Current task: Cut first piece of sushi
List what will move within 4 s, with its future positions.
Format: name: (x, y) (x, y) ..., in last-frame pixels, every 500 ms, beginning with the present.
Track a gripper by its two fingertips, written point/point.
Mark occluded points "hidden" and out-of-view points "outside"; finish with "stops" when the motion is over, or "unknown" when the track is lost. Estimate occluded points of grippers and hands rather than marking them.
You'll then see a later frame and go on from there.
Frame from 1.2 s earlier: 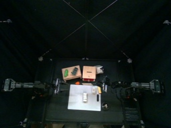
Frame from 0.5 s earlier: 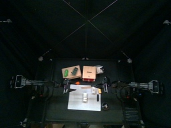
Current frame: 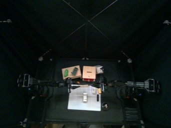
wooden knife: (87, 86) (86, 90) (88, 89) (87, 88) (87, 92) (87, 93) (87, 93) (87, 94) (87, 95)
robot's left gripper: (80, 84)/(79, 89) (80, 87)/(79, 91) (82, 85)/(81, 92) (80, 89)/(80, 91) (81, 92)/(80, 94) (81, 95)/(81, 97) stops
robot's right gripper: (93, 87)/(92, 84) (90, 90)/(90, 87) (94, 88)/(94, 85) (92, 89)/(92, 87) (91, 93)/(92, 90) (91, 94)/(92, 92) (91, 95)/(91, 92) stops

